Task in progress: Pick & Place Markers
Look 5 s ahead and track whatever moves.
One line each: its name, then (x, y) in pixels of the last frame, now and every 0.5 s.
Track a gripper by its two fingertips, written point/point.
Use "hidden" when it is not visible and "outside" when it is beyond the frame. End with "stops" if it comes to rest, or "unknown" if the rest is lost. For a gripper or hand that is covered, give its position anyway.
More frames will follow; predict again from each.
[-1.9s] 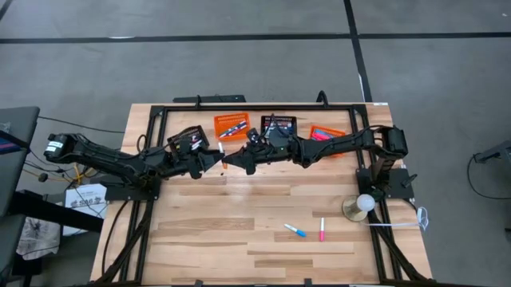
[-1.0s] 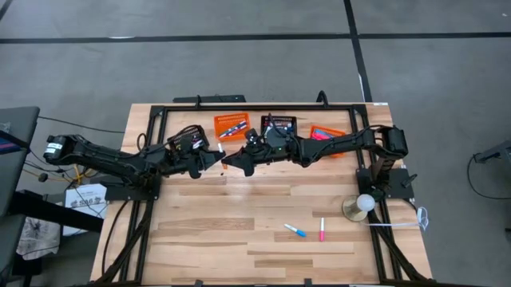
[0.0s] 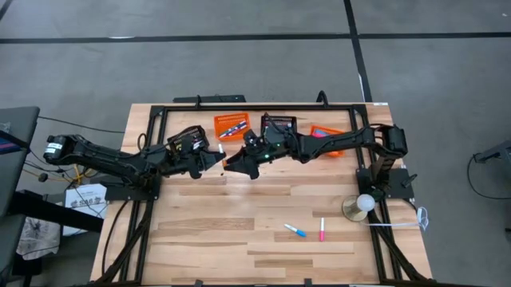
white marker with orange cap: (223, 156) (224, 155) (224, 155) (219, 149) (206, 143) (189, 143) stops
robot's left gripper: (226, 153)/(226, 154) (228, 151)/(228, 152) (227, 152)/(228, 152) (224, 146)/(225, 147) (211, 139)/(212, 140) (193, 136)/(195, 138) (192, 142)/(193, 143) (192, 137)/(193, 139) (191, 136)/(193, 140) (192, 127)/(197, 134) (211, 125)/(215, 132)
robot's right gripper: (225, 168)/(225, 162) (227, 160)/(229, 154) (229, 155)/(230, 147) (237, 141)/(238, 132) (267, 142)/(269, 132) (287, 148)/(288, 136) (298, 140)/(300, 131) (297, 143)/(298, 134) (297, 145)/(298, 136) stops

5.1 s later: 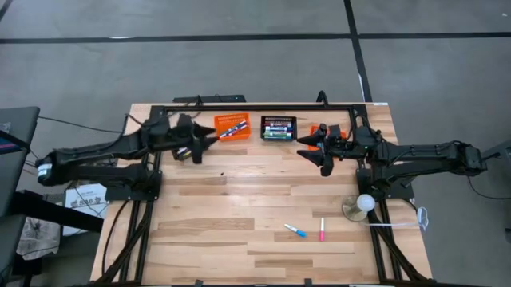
robot's left gripper: (216, 129)/(219, 136) (241, 157)/(243, 165) (245, 163)/(246, 171) (233, 153)/(233, 161) (226, 166)/(223, 176) (224, 171)/(221, 180) (213, 170)/(209, 178) stops
robot's right gripper: (297, 151)/(297, 140) (299, 154)/(297, 143) (300, 156)/(297, 146) (300, 157)/(297, 149) (304, 167)/(299, 155) (304, 168)/(298, 156) (305, 176)/(299, 163) (305, 198)/(300, 185) (310, 220)/(306, 207) (328, 223)/(321, 211) (329, 224)/(319, 215)

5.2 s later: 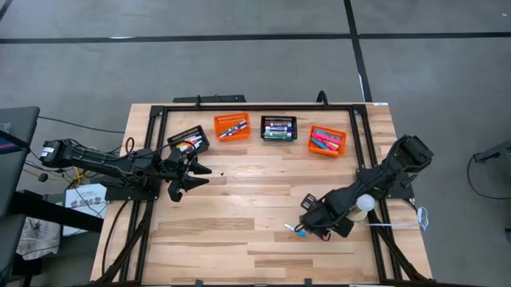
white marker with pink cap: (322, 230) hidden hidden hidden hidden hidden (267, 201) (240, 197) (230, 188) (225, 176) (221, 169)
robot's right gripper: (328, 223)/(317, 215) (326, 230)/(315, 224) (324, 231)/(317, 227) (322, 227)/(320, 226) (326, 220)/(325, 220) (310, 211)/(310, 209) (264, 198)/(264, 197) (239, 198)/(238, 197) (230, 191)/(229, 189) (224, 175)/(224, 174) (219, 167)/(219, 166)

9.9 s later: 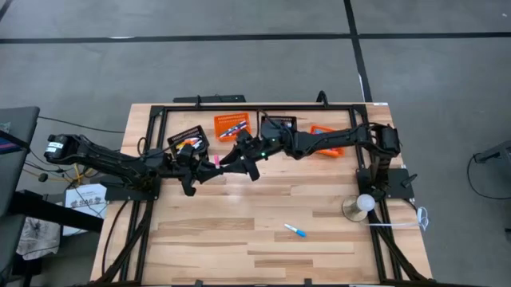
white marker with pink cap: (218, 167) (213, 161) (208, 156) (202, 149) (196, 142) (191, 137) (190, 138) stops
robot's left gripper: (224, 169)/(223, 171) (224, 167)/(224, 169) (212, 158)/(212, 159) (200, 143)/(201, 144) (200, 143)/(201, 144) (189, 139)/(190, 140) (187, 143)/(188, 144) (186, 142)/(187, 144) (185, 140)/(189, 145) (186, 129)/(192, 134) (209, 134)/(212, 140)
robot's right gripper: (222, 171)/(220, 165) (227, 168)/(225, 162) (232, 157)/(231, 151) (246, 155)/(245, 147) (263, 160)/(262, 154) (272, 155)/(272, 151) (282, 157)/(282, 152) (283, 159)/(284, 155) (283, 159)/(284, 155) (284, 160)/(284, 156) (288, 186)/(287, 181)

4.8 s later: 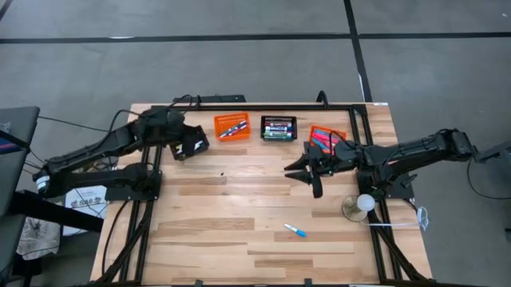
robot's left gripper: (201, 129)/(205, 134) (211, 139)/(214, 146) (207, 147)/(208, 154) (201, 154)/(200, 161) (199, 161)/(198, 169) (197, 171)/(194, 179) stops
robot's right gripper: (285, 173)/(284, 168) (296, 202)/(294, 197) (294, 219)/(293, 214) (292, 234)/(291, 229) (296, 234)/(296, 227) (299, 234)/(300, 223) (299, 235)/(300, 224) (297, 236)/(299, 227) (299, 227)/(299, 226) (286, 220)/(286, 218) (270, 216)/(270, 215)

